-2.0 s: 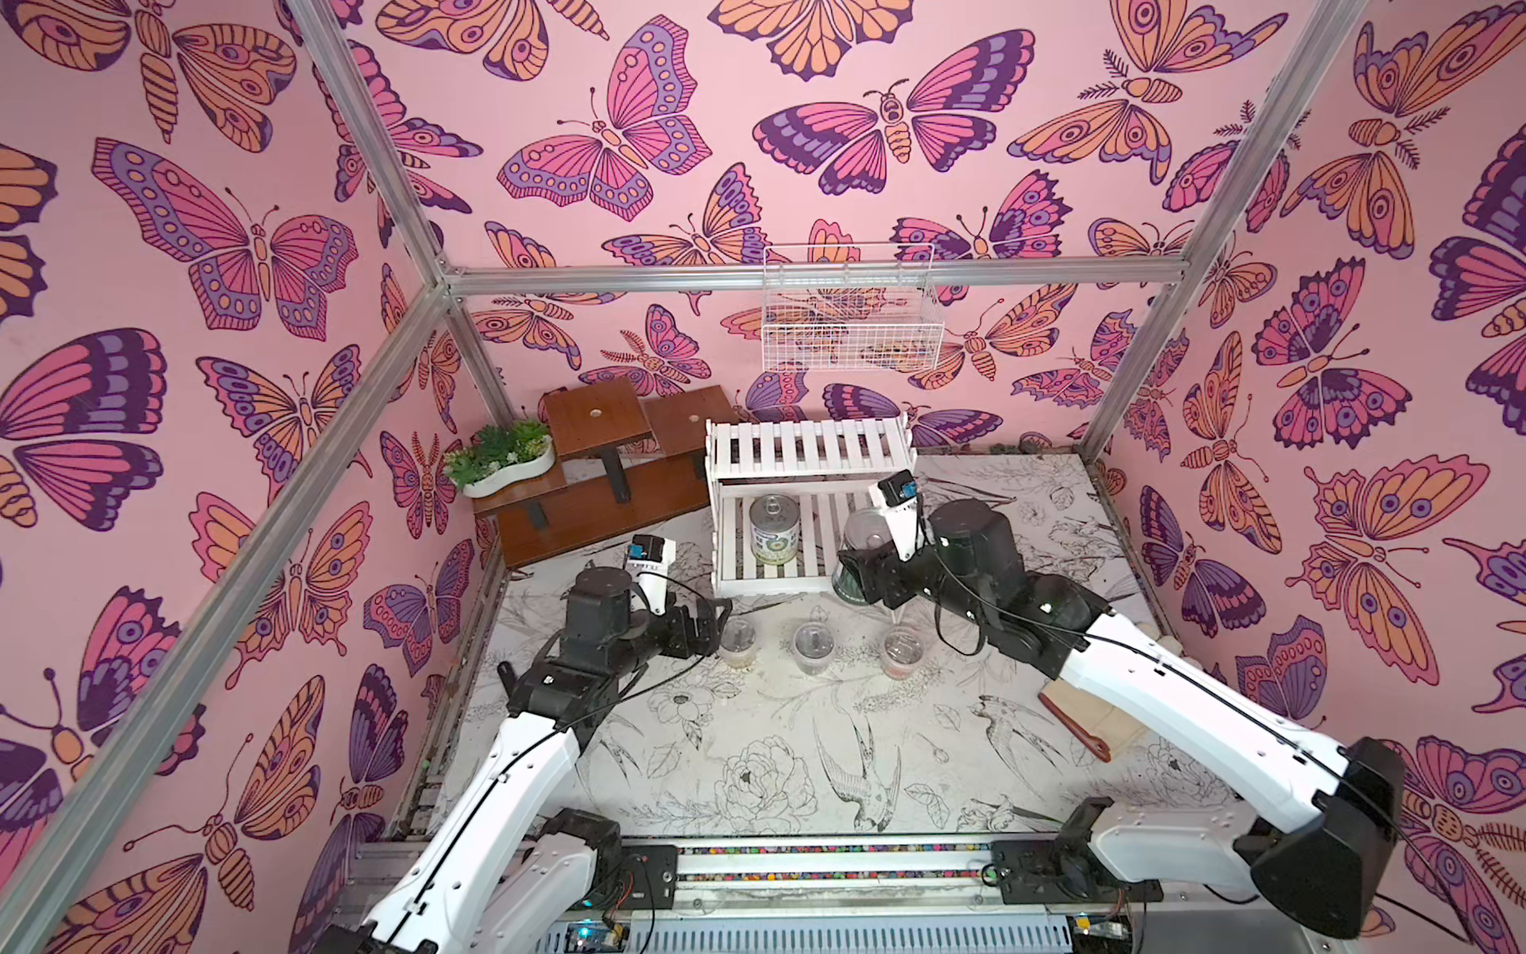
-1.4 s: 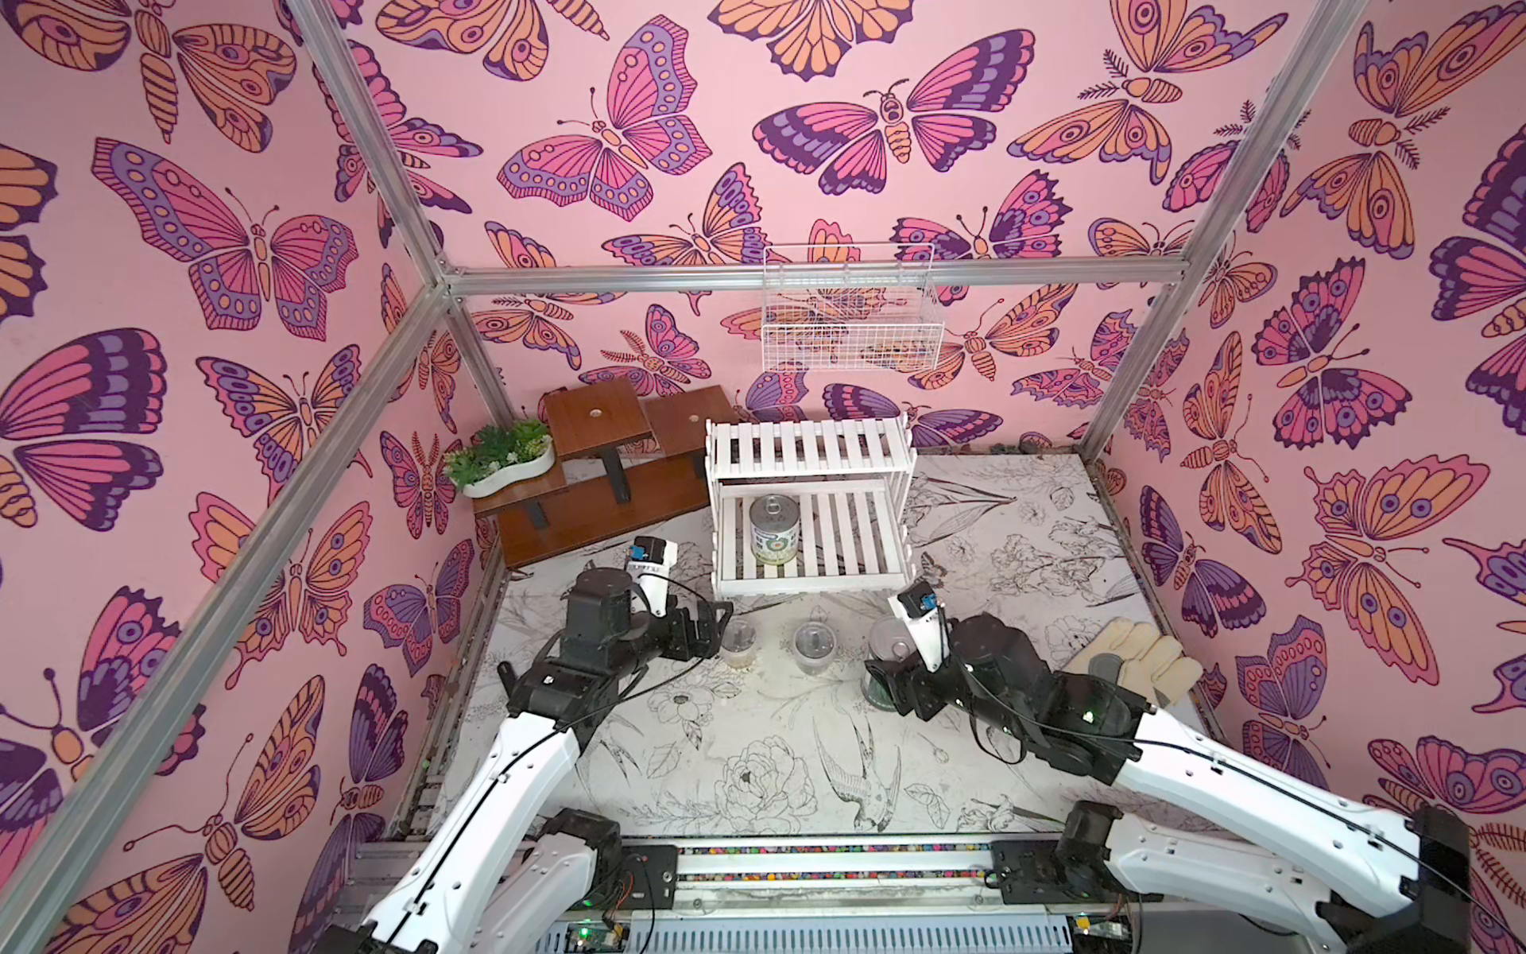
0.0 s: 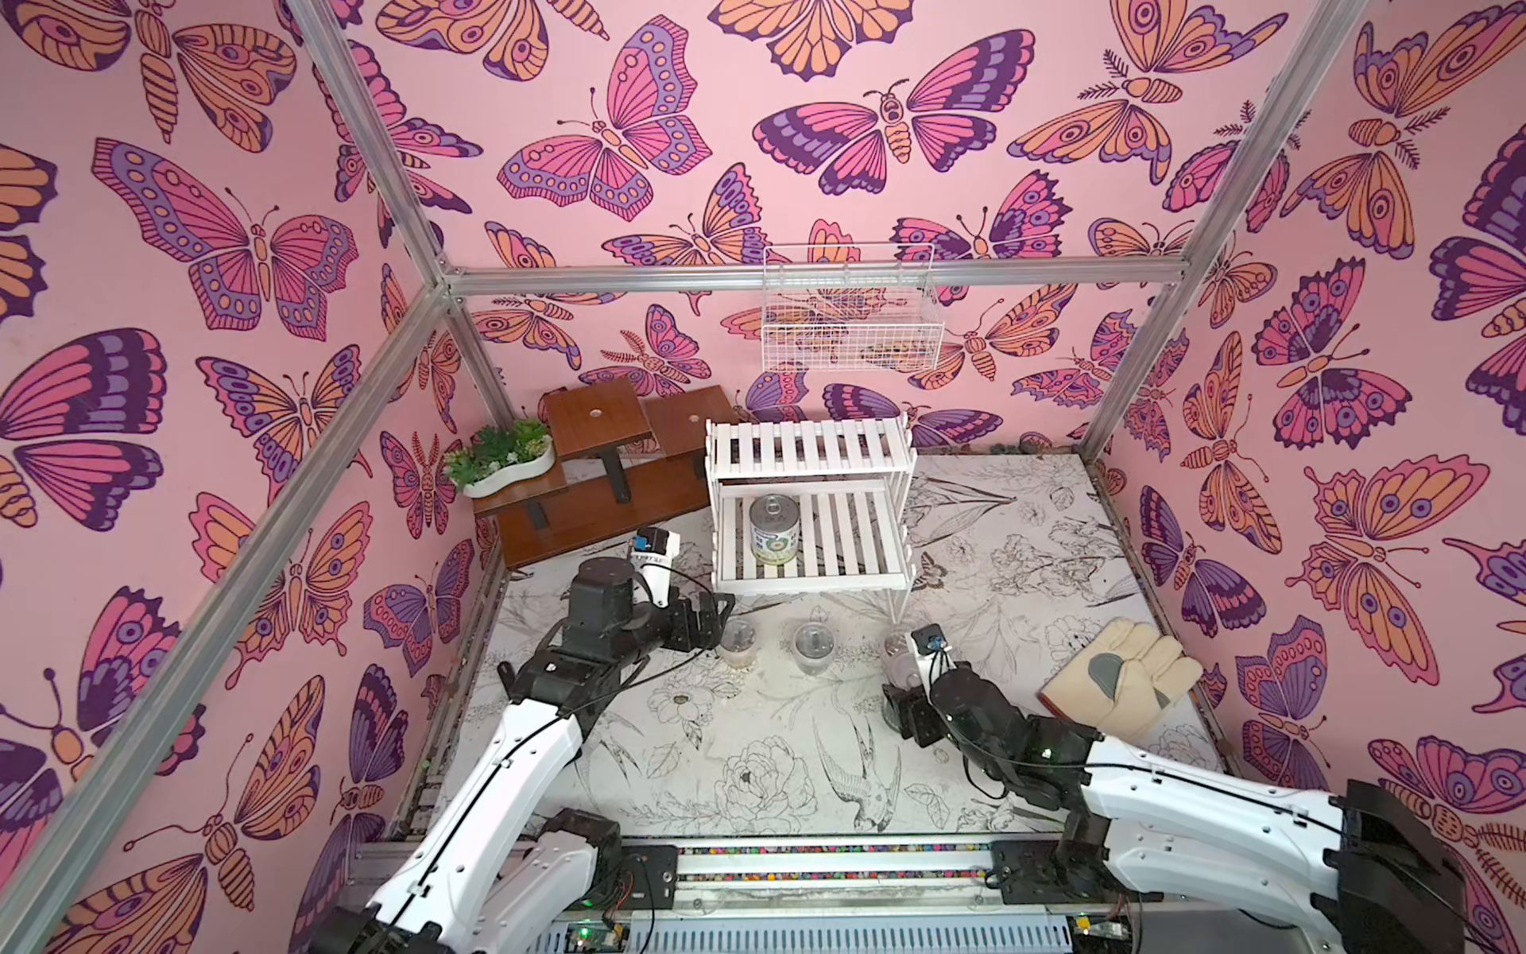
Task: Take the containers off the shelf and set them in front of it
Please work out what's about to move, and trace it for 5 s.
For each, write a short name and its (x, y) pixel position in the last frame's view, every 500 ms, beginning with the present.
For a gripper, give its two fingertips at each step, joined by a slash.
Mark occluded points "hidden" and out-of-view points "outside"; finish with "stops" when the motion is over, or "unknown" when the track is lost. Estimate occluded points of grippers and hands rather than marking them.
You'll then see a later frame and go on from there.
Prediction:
pale-labelled can with dark lid: (775, 527) (775, 527) (775, 527) (775, 527) (775, 527) (775, 527) (776, 532) (780, 558) (784, 584) (802, 643) (812, 673)
robot's left gripper: (678, 592)/(732, 599) (678, 591)/(732, 598) (697, 569)/(750, 580) (738, 545)/(793, 565) (743, 522)/(799, 542) (750, 518)/(805, 537) (760, 515)/(803, 530) (763, 517)/(807, 535) (770, 557)/(814, 582) (789, 620)/(831, 653) (796, 651)/(837, 685)
robot's right gripper: (887, 688)/(929, 668) (885, 690)/(937, 668) (891, 676)/(949, 652) (907, 652)/(969, 632) (920, 644)/(984, 626) (926, 641)/(990, 625) stops

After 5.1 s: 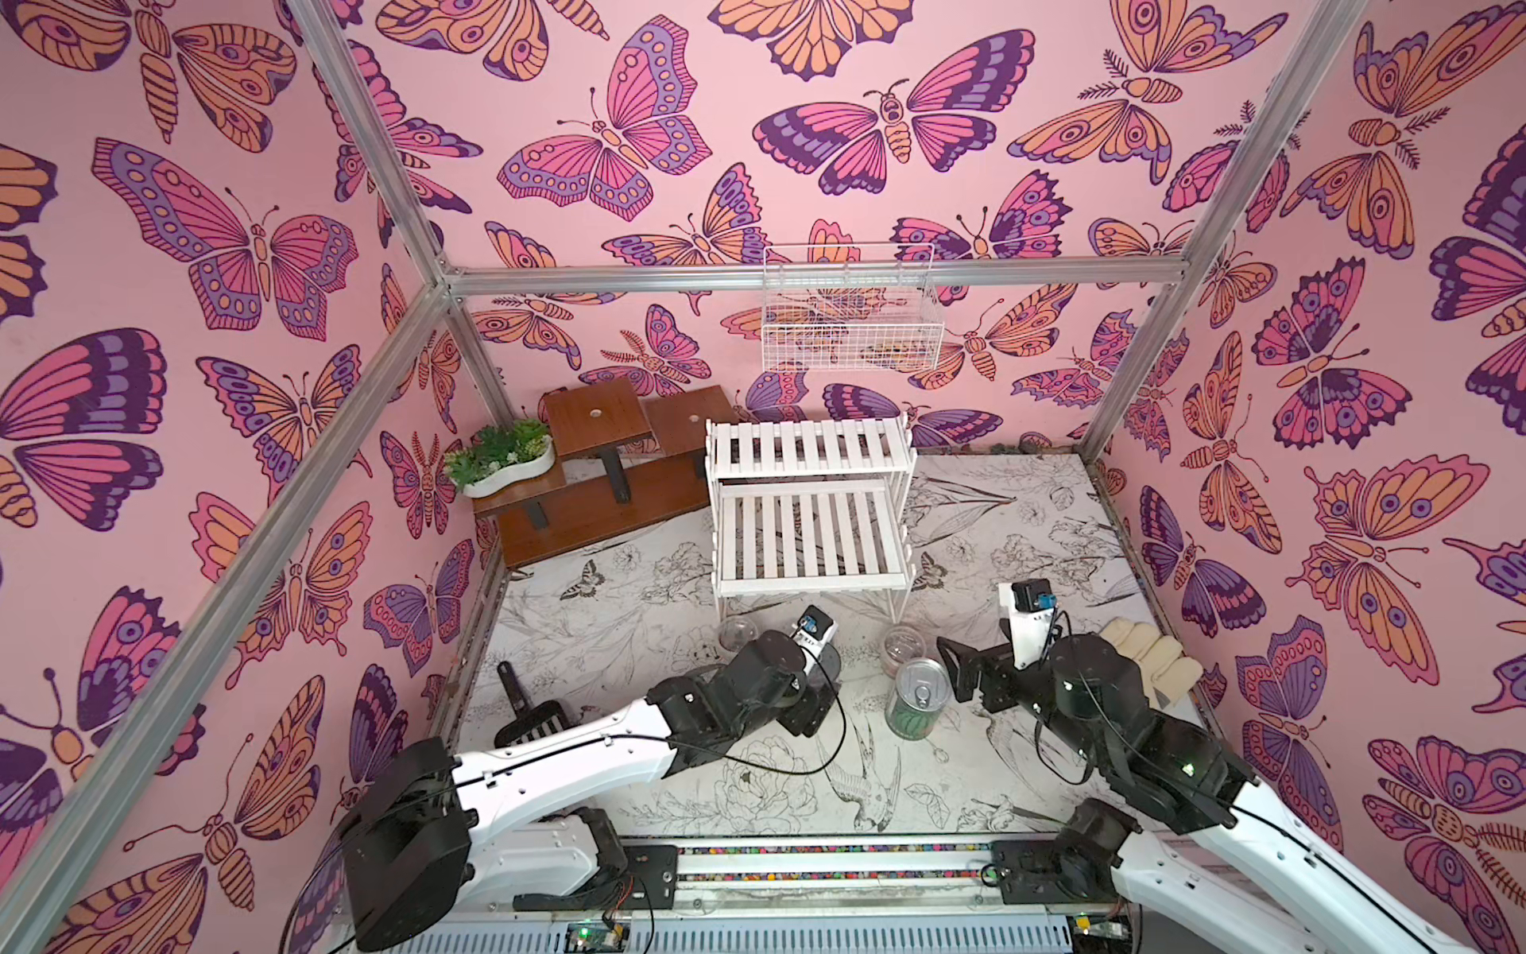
robot's left gripper: (796, 653)/(837, 686) (802, 663)/(843, 694) (803, 665)/(843, 695) (802, 664)/(845, 696) (797, 659)/(846, 694) (729, 588)/(794, 616) (599, 603)/(667, 601) (560, 607)/(621, 592) (577, 611)/(635, 598) (576, 597)/(634, 584) (576, 596)/(634, 583)
robot's right gripper: (938, 641)/(999, 624) (942, 645)/(1003, 628) (939, 645)/(1000, 628) (939, 645)/(1000, 628) (939, 644)/(1000, 627) (989, 601)/(1052, 606) (1012, 596)/(1078, 606) (1023, 583)/(1088, 596) stops

